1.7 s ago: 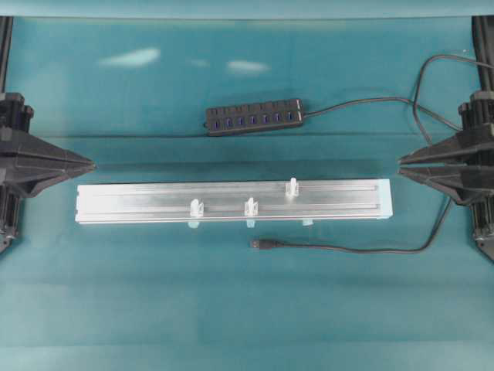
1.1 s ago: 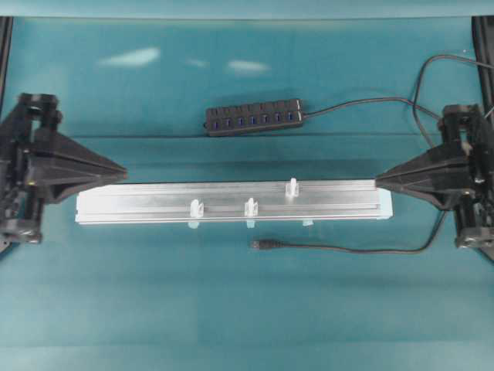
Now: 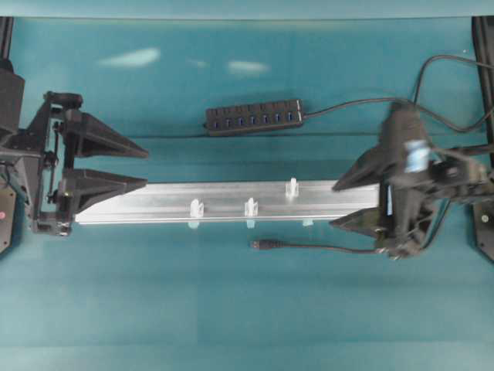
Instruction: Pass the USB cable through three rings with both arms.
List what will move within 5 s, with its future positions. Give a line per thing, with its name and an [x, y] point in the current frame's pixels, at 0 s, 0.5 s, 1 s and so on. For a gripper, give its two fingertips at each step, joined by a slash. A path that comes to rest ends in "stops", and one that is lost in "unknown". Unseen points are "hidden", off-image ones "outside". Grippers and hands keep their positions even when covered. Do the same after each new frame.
robot's left gripper: [146, 150]/[145, 185] [134, 151]/[133, 185] stops
robot's right gripper: [335, 216]/[336, 193] [299, 249]/[300, 230] [300, 272]/[299, 219] [289, 269]/[284, 220] [286, 267]/[281, 223] [286, 266]/[283, 222] [291, 267]/[289, 224] [293, 267]/[291, 224] [290, 257]/[289, 235] [290, 252]/[289, 242] [289, 246]/[289, 245]

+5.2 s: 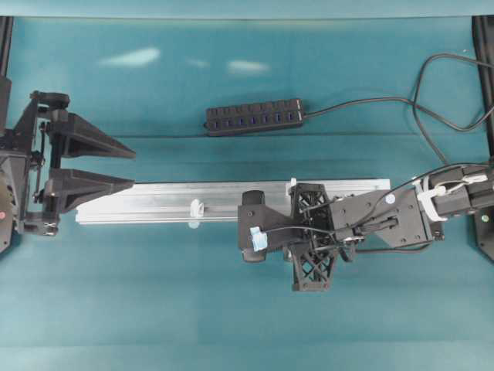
black USB cable: [409, 155] [409, 155] [413, 150] [417, 145] [421, 140] [423, 137] [425, 134] [425, 133] [423, 132] stops
robot's right gripper: [289, 246]/[289, 244] [289, 246]/[289, 244] [289, 245]/[289, 244] [303, 226]/[303, 225] [346, 183]/[346, 181] [368, 177]/[368, 176] [357, 180]/[357, 179] [348, 182]/[348, 181] [338, 184]/[338, 183] [329, 184]/[328, 183] [323, 185]/[323, 183]

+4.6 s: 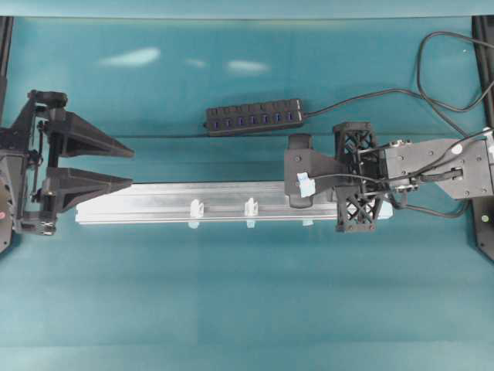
black USB cable: [421, 131] [420, 131] [418, 130] [416, 130] [414, 129] stops
robot's left gripper: [131, 150]/[129, 184] [131, 149]/[130, 184] [142, 153]/[142, 187] [189, 145]/[194, 191] [244, 156]/[251, 199] [276, 163]/[280, 205] [277, 167]/[280, 209] [278, 171]/[280, 211] [279, 186]/[280, 198] [280, 188]/[281, 198] [275, 186]/[275, 196]
robot's right gripper: [327, 185]/[327, 183] [321, 185]/[321, 184] [309, 184]/[309, 183] [306, 190]/[306, 188] [298, 190]/[298, 188] [298, 190]/[298, 189] [296, 190]/[296, 188] [295, 190]/[295, 188] [295, 190]/[295, 189] [296, 191]/[296, 189] [302, 204]/[305, 175]

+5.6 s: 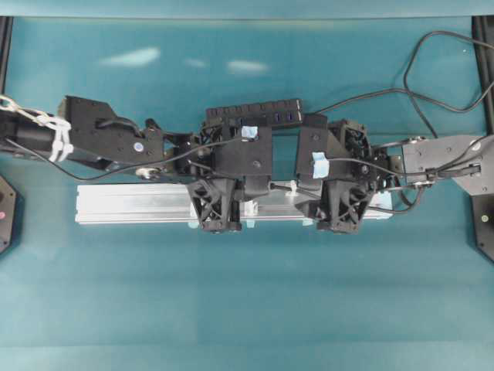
robot's left gripper: [265, 183]/[265, 194] [267, 180]/[267, 192] [268, 181]/[268, 192] [268, 180]/[268, 191] [254, 179]/[254, 196] [237, 162]/[237, 212] [223, 153]/[223, 205] [196, 147]/[195, 201] [191, 147]/[190, 201] [194, 151]/[193, 204] [199, 160]/[198, 211]
robot's right gripper: [297, 202]/[301, 168] [281, 198]/[284, 164] [270, 186]/[271, 174] [270, 184]/[270, 182] [271, 184]/[271, 181] [285, 194]/[286, 192] [280, 205]/[280, 202] [279, 207]/[279, 204] [266, 207]/[266, 205] [261, 207]/[261, 205] [258, 208]/[258, 206]

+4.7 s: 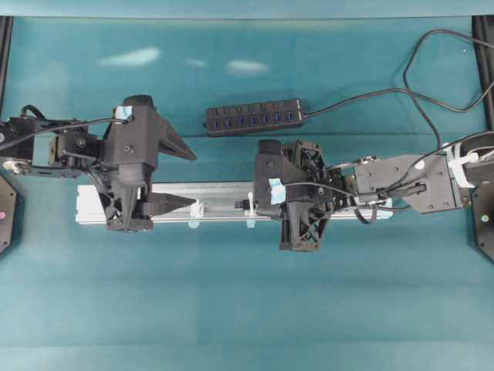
black USB cable: [400, 130] [399, 130] [399, 130] [398, 130] [398, 130] [398, 130] [397, 130] [393, 129] [390, 128] stops
robot's left gripper: [196, 153]/[195, 206] [202, 167]/[204, 216] [215, 180]/[218, 225] [238, 187]/[240, 232] [247, 198]/[248, 221] [246, 203]/[247, 215] [238, 206]/[239, 217] [229, 204]/[230, 216] [230, 195]/[230, 207] stops
robot's right gripper: [260, 208]/[260, 205] [257, 208]/[257, 206] [255, 208]/[255, 205] [254, 208]/[254, 205] [254, 208]/[254, 205] [256, 208]/[256, 205] [258, 233]/[260, 181] [244, 228]/[247, 176] [231, 223]/[235, 170] [230, 223]/[233, 177] [230, 223]/[233, 177]

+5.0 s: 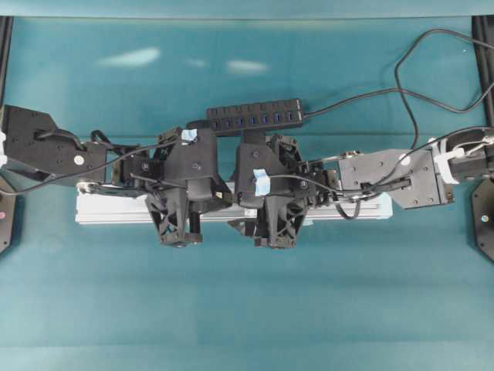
black USB cable: [389, 128] [388, 128] [388, 128] [388, 128] [389, 129] [387, 129] [385, 129] [382, 130] [378, 130] [374, 131] [372, 131]
robot's left gripper: [231, 193]/[232, 205] [229, 193]/[230, 206] [224, 196]/[225, 208] [218, 190]/[219, 219] [187, 179]/[189, 227] [148, 175]/[152, 223] [144, 174]/[148, 222] [144, 174]/[148, 222] [144, 174]/[148, 222] [145, 175]/[149, 222] [164, 181]/[166, 227]
robot's right gripper: [230, 223]/[233, 177] [232, 205]/[232, 196] [230, 202]/[230, 200] [231, 201]/[231, 200] [231, 202]/[231, 200] [226, 203]/[226, 202] [224, 204]/[224, 203] [216, 206]/[216, 205] [212, 207]/[212, 206] [201, 207]/[201, 205] [195, 207]/[195, 206]

